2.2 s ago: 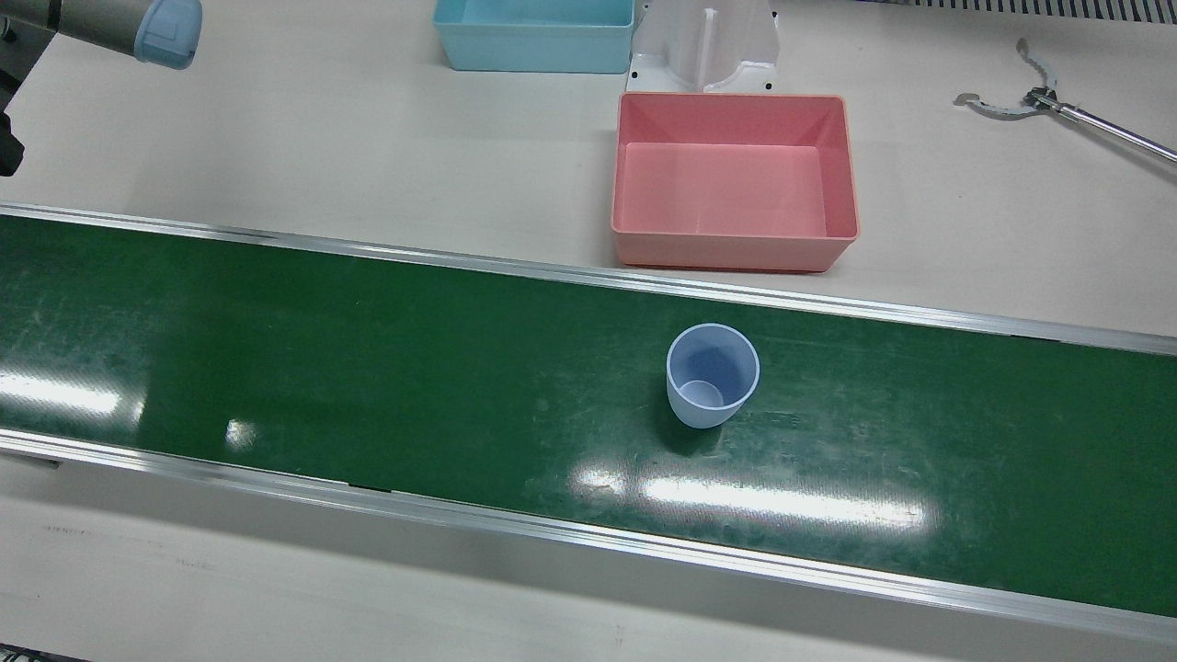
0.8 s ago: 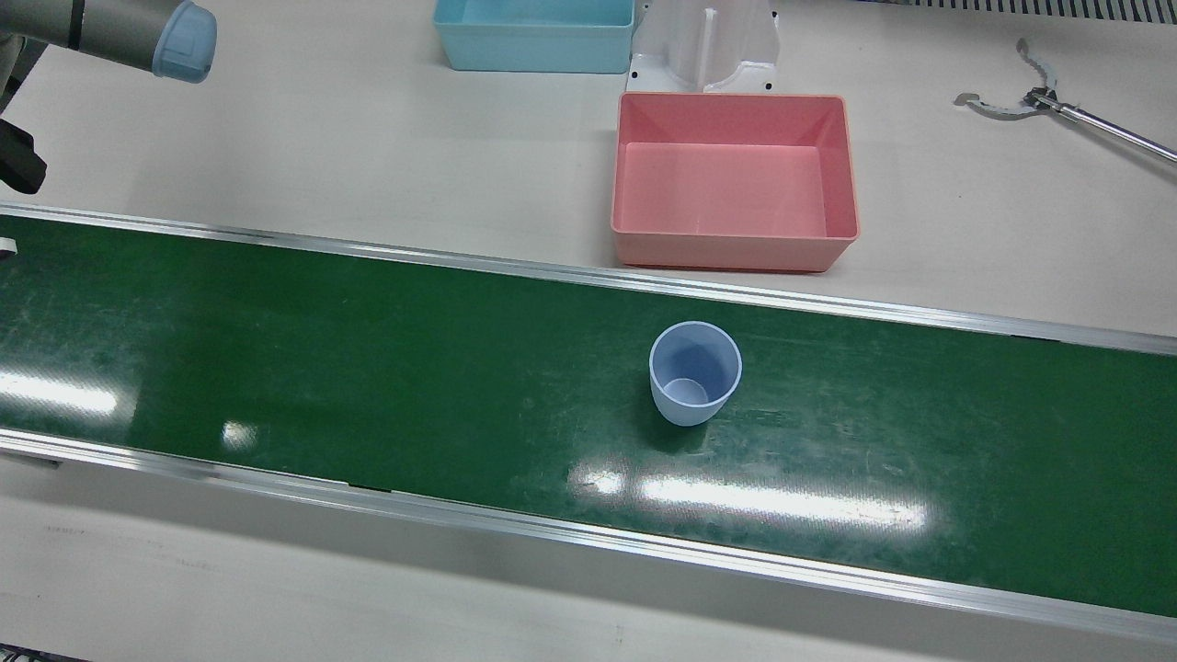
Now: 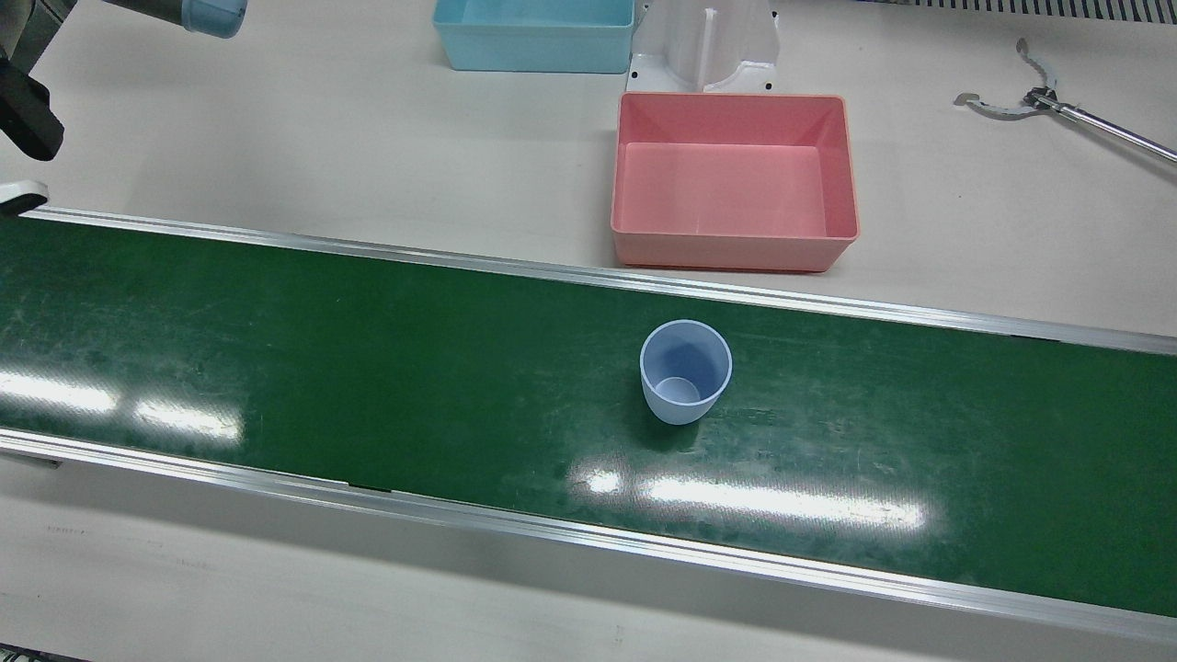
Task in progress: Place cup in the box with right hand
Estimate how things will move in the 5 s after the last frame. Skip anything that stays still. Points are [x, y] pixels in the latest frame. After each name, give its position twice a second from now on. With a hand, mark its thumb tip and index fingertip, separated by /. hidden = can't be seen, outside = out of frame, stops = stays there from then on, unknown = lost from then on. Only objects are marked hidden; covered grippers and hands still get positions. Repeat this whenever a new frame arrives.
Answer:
light blue plastic cup: [684, 371] [678, 371] [671, 370] [665, 369] [659, 368] [652, 367] [645, 366] [639, 365] [633, 365] [627, 364] [621, 363]
white five-fingered robot hand: [46, 193]/[0, 327] [113, 202]/[57, 336] [179, 210]/[115, 345] [233, 226]/[164, 357] [271, 250]/[204, 373] [256, 264]/[179, 383] [157, 261]/[54, 384] [232, 270]/[145, 390] [308, 278]/[237, 395] [382, 287]/[327, 401] [365, 263]/[304, 404]

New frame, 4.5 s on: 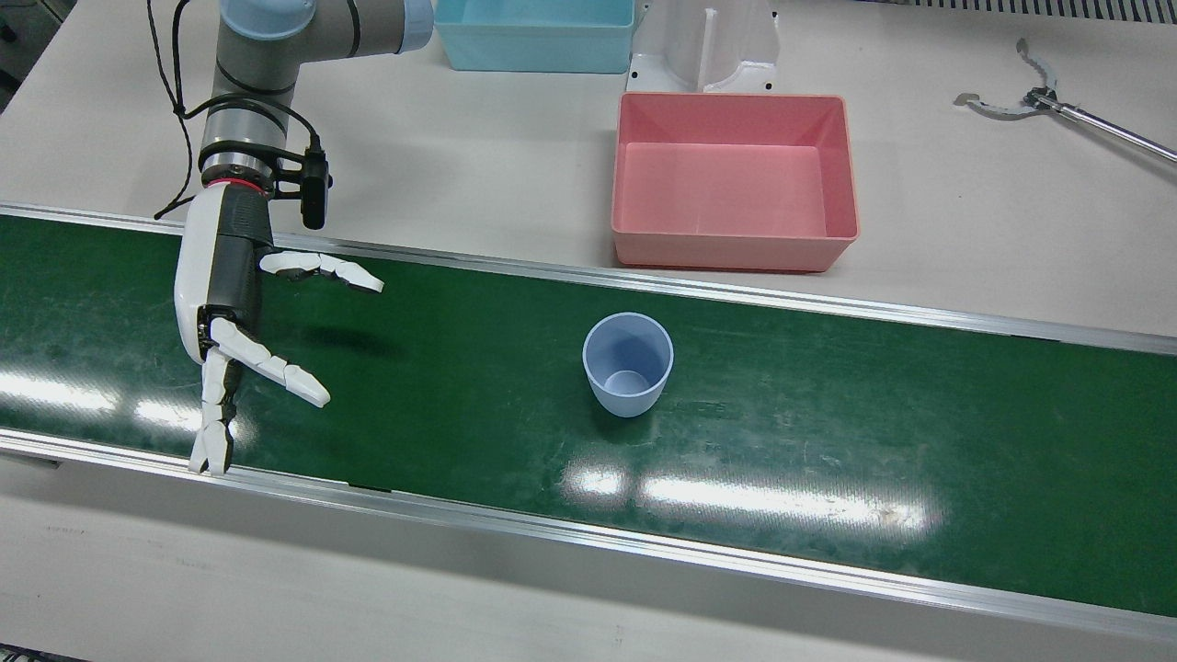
light blue plastic cup: [627, 364] [621, 363] [615, 362] [609, 361] [604, 361] [598, 360] [592, 359] [587, 358] [581, 358] [575, 357] [569, 356]
white five-fingered robot hand: [383, 287]/[327, 401] [366, 263]/[304, 404] [356, 244]/[291, 406] [384, 250]/[329, 401] [412, 257]/[366, 397] [458, 269]/[419, 406] [513, 285]/[480, 424] [554, 295]/[525, 434] [562, 290]/[535, 428] [570, 286]/[544, 422] [572, 285]/[547, 420]

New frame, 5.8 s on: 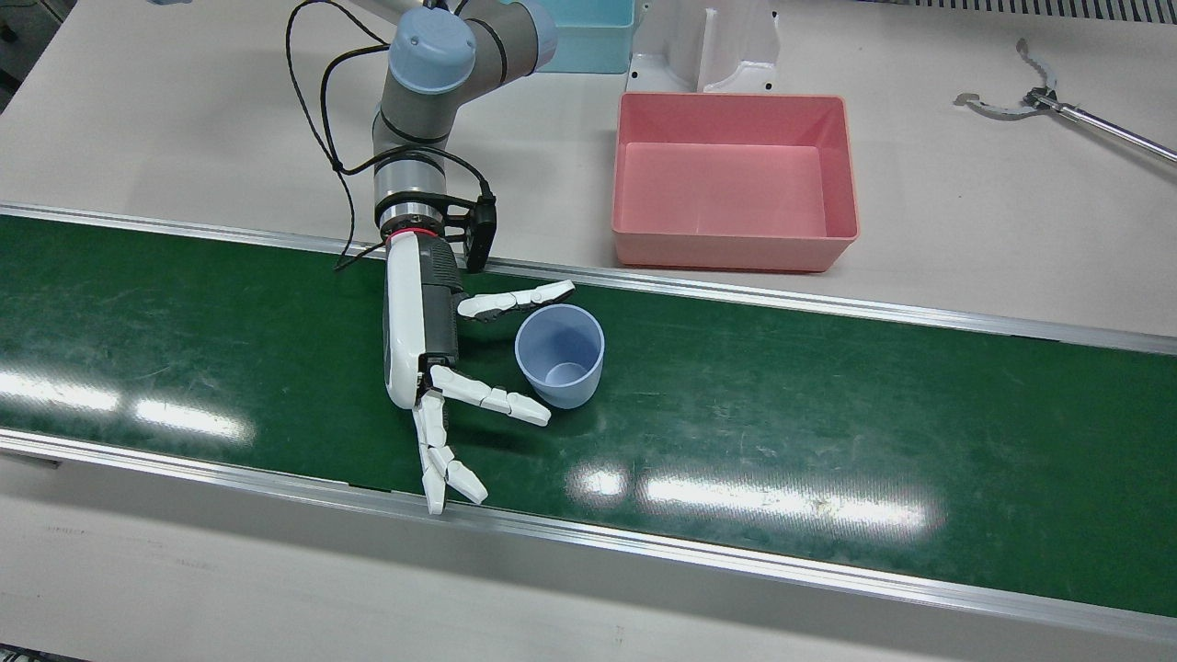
light blue plastic cup: [561, 355] [554, 354] [550, 351] [549, 347] [548, 343] [558, 318] [606, 259] [670, 188] [735, 117] [746, 123] [735, 163]
white five-fingered robot hand: [572, 285]/[548, 419] [572, 285]/[548, 418] [572, 283]/[549, 414] [573, 278]/[552, 406] [574, 273]/[555, 398] [582, 244]/[569, 373] [625, 185]/[624, 310] [684, 115]/[697, 233] [742, 45]/[769, 156] [755, 18]/[784, 130] [748, 9]/[775, 127]

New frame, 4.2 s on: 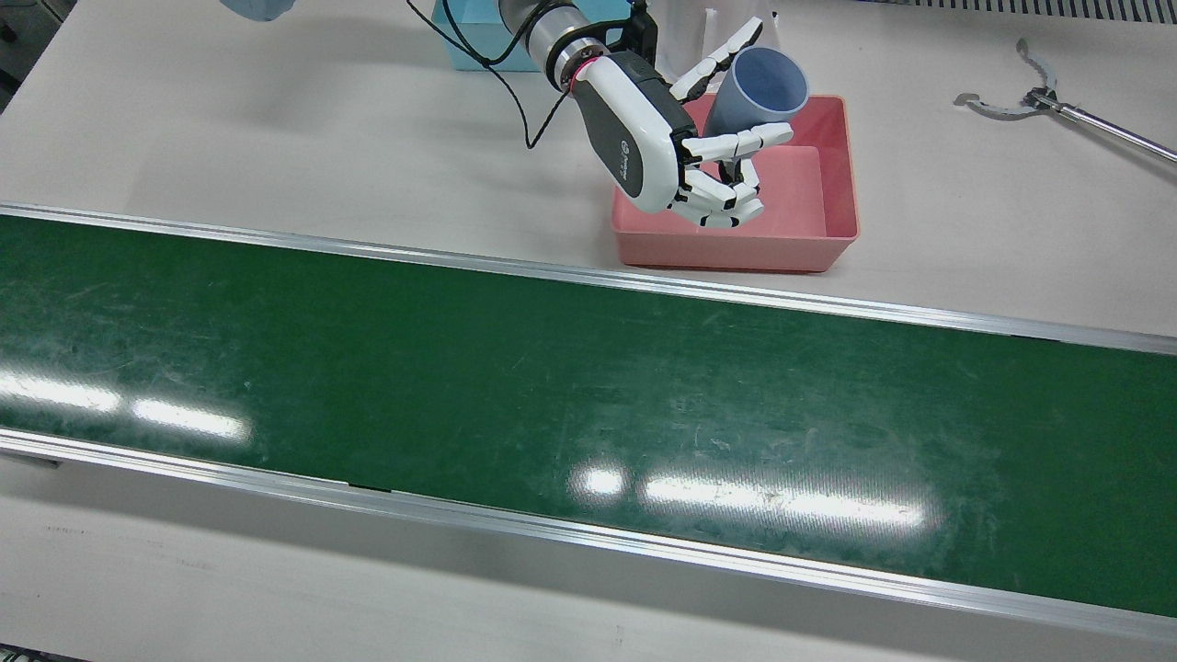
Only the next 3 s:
light blue plastic cup: [754, 96] [743, 135] [731, 175] [740, 211] [791, 226] stops
white five-fingered robot hand: [760, 24]/[791, 132] [753, 15]/[782, 129] [746, 7]/[772, 126] [733, 0]/[754, 118] [646, 28]/[645, 135] [446, 120]/[400, 238] [246, 212]/[155, 341]

